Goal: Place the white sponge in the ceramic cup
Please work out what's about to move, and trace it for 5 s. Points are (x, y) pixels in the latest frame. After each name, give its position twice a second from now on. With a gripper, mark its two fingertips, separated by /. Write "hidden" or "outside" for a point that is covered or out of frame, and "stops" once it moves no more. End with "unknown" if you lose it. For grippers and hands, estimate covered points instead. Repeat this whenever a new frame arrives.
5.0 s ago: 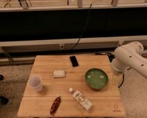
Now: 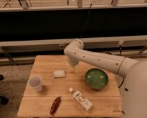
robot's right gripper: (76, 72)/(67, 61) (73, 74)/(63, 64) (71, 75)/(61, 66) (69, 76)/(59, 68) (66, 77)/(56, 69) (66, 77)/(55, 69) stops

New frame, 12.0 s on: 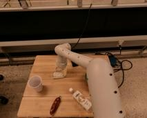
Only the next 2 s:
white sponge: (59, 75) (57, 75) (52, 70) (47, 70) (42, 71)
robot's right gripper: (61, 75)/(60, 75) (59, 74)/(59, 74) (55, 70)/(55, 69) (49, 67)/(48, 66) (46, 68)/(45, 68)

